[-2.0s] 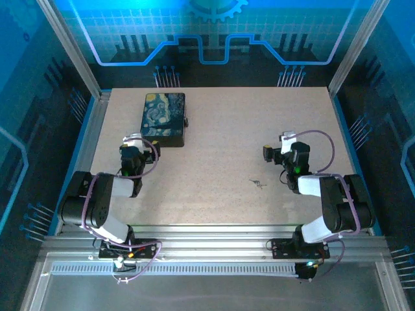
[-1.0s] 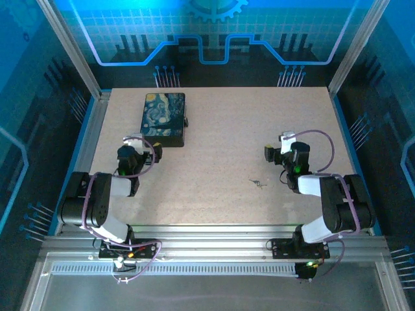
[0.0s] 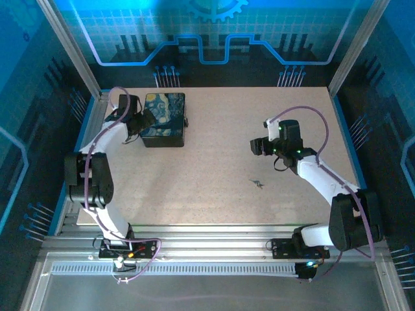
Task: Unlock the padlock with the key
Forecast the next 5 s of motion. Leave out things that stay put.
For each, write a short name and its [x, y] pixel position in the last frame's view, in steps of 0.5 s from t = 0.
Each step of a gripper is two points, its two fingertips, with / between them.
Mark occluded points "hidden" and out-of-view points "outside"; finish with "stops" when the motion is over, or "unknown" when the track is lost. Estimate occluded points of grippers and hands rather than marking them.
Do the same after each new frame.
Starry Night patterned box: [164, 120] [169, 119] [180, 122] [209, 134] stops
small metal padlock: [186, 122] [192, 122] [197, 122] hidden hidden hidden [219, 151] stops
robot's left gripper: [131, 132]/[149, 120] [138, 120]/[156, 114] [164, 116]/[178, 117] [188, 121]/[204, 126] [161, 134]/[180, 128] [161, 150]/[180, 144] [173, 160]/[193, 157] [175, 161]/[195, 158] [184, 164]/[204, 164] [213, 173]/[230, 171] [220, 170]/[236, 167]
robot's right gripper: [254, 142]/[271, 137] [244, 150]/[260, 144] [238, 152]/[253, 147] [221, 157]/[234, 153] [195, 161]/[207, 157] [223, 161]/[235, 158] [253, 178]/[263, 178] [255, 183]/[261, 184] [257, 180]/[257, 180] [252, 176]/[252, 176] [253, 176]/[254, 177]

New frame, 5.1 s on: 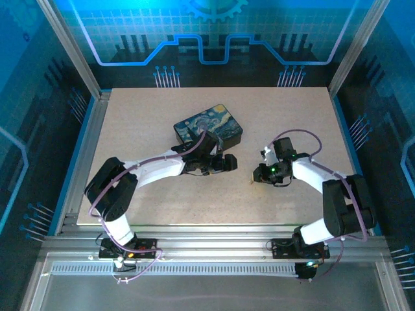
small silver keys on a ring: [254, 181] [253, 180] [253, 180] [253, 179] [248, 176] [244, 173] [240, 170] [238, 169] [241, 172] [248, 178] [250, 179]
robot's left gripper: [219, 170]/[235, 166] [212, 167]/[229, 164] [210, 168]/[227, 166] [205, 170]/[221, 167] [208, 172]/[224, 170] [225, 173]/[234, 169] [232, 172]/[237, 170] [232, 171]/[236, 169] [227, 169]/[234, 166] [217, 167]/[226, 164] [215, 167]/[224, 164]
robot's right gripper: [254, 178]/[257, 179] [254, 177]/[263, 178] [254, 175]/[261, 175] [256, 176]/[257, 176] [253, 174]/[253, 174] [245, 170]/[245, 170] [241, 167]/[242, 167] [240, 168]/[241, 168] [240, 169]/[241, 169] [248, 176]/[252, 179] [251, 171]/[259, 174]

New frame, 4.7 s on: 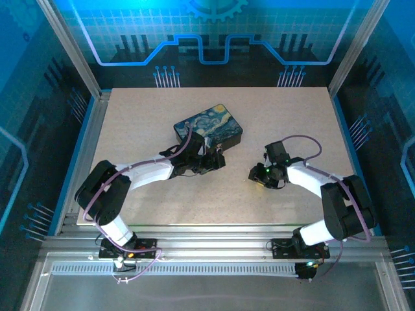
small silver keys on a ring: [251, 179] [249, 178] [249, 178] [248, 179] [237, 174] [229, 170] [227, 170] [227, 170] [228, 168] stops
robot's left gripper: [215, 167]/[224, 164] [215, 167]/[224, 164] [213, 166]/[222, 163] [209, 167]/[218, 164] [213, 167]/[221, 164] [220, 166]/[226, 164] [224, 169]/[228, 167] [225, 169]/[227, 168] [226, 169]/[226, 169] [227, 170]/[227, 170] [229, 163]/[229, 163]
robot's right gripper: [251, 178]/[257, 181] [250, 170]/[258, 173] [247, 179]/[255, 181] [252, 179]/[254, 180] [240, 172]/[240, 172] [233, 171]/[233, 171] [231, 168]/[231, 168] [231, 172]/[231, 172] [231, 172]/[232, 172] [230, 164]/[236, 162] [232, 167]/[235, 166]

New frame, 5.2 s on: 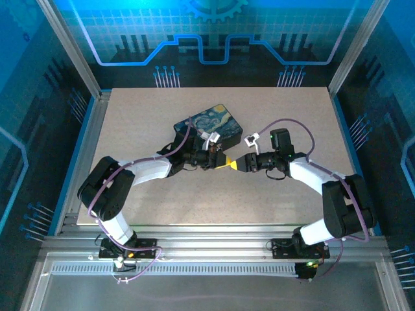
Starry Night patterned box: [208, 133] [208, 133] [208, 133] [207, 132] [206, 126] [206, 123] [206, 123] [211, 129] [214, 129] stops
small silver keys on a ring: [230, 166] [231, 167] [236, 164] [243, 165] [244, 164] [243, 164] [244, 165] [243, 165] [240, 160] [237, 154] [231, 152]
robot's left gripper: [230, 163]/[230, 163] [230, 163]/[230, 163] [221, 162]/[227, 159] [207, 153]/[217, 149] [201, 145]/[214, 143] [202, 144]/[213, 143] [204, 144]/[210, 143] [210, 152]/[216, 152] [220, 151]/[224, 148] [222, 149]/[226, 144] [221, 147]/[224, 142]
robot's right gripper: [232, 165]/[234, 164] [234, 164]/[234, 164] [238, 162]/[239, 162] [245, 164]/[246, 164] [247, 163]/[247, 163] [245, 163]/[245, 163] [245, 164]/[246, 164] [245, 164]/[245, 164] [238, 163]/[238, 163] [239, 152]/[240, 151] [233, 152]/[234, 152]

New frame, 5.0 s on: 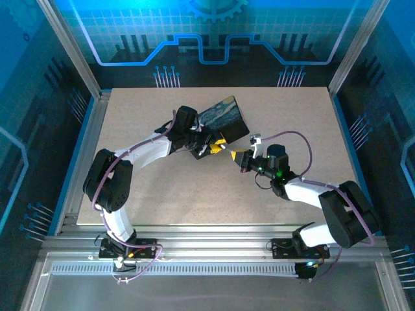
Starry Night patterned box: [215, 126] [215, 126] [214, 127] [213, 126] [211, 126] [209, 125] [207, 125] [206, 127] [206, 132] [202, 137] [198, 136]
small metal padlock: [221, 146] [220, 144] [220, 145] [219, 145] [217, 146] [215, 146] [214, 146] [211, 147] [209, 148] [205, 152] [201, 154]
small silver keys on a ring: [231, 152] [230, 151] [230, 150] [227, 150] [225, 150] [223, 150] [221, 150] [218, 152] [215, 154] [211, 157] [207, 157]
robot's left gripper: [221, 147]/[224, 142] [221, 146]/[224, 141] [220, 146]/[223, 141] [218, 147]/[221, 142] [217, 147]/[220, 142] [215, 147]/[218, 142] [214, 148]/[217, 143] [213, 148]/[215, 143] [209, 149]/[213, 145] [204, 154]/[208, 150] [201, 156]/[205, 152]
robot's right gripper: [233, 152]/[234, 152] [232, 151]/[233, 151] [232, 150]/[233, 150] [230, 150]/[231, 150] [228, 150]/[229, 150] [226, 150]/[227, 149] [225, 150]/[225, 150] [219, 153]/[220, 153] [217, 155]/[218, 154] [213, 159]/[214, 159] [211, 158]/[211, 158]

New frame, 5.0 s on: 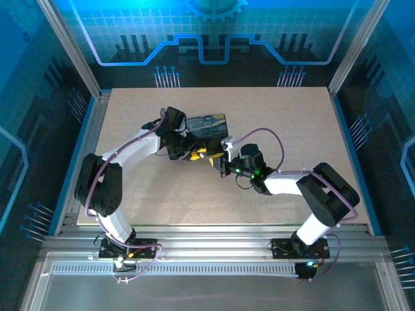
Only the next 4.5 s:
Starry Night patterned box: [198, 136] [195, 133] [193, 131] [192, 130] [190, 128] [190, 127] [193, 130] [195, 133] stops
small silver keys on a ring: [207, 157] [206, 155] [206, 155] [205, 156] [204, 157] [202, 159] [200, 163] [199, 167] stops
robot's left gripper: [200, 156]/[205, 152] [198, 153]/[202, 149] [198, 152]/[202, 148] [196, 153]/[199, 148] [196, 152]/[198, 148] [195, 152]/[197, 147] [194, 154]/[196, 149] [195, 155]/[195, 155] [188, 163]/[194, 155] [190, 160]/[202, 153]
robot's right gripper: [211, 158]/[211, 158] [209, 155]/[209, 155] [208, 154]/[209, 154] [208, 152]/[208, 152] [207, 151]/[207, 151] [206, 151]/[206, 151] [204, 151]/[204, 151] [201, 152]/[201, 152] [214, 158]/[215, 158] [218, 159]/[219, 159]

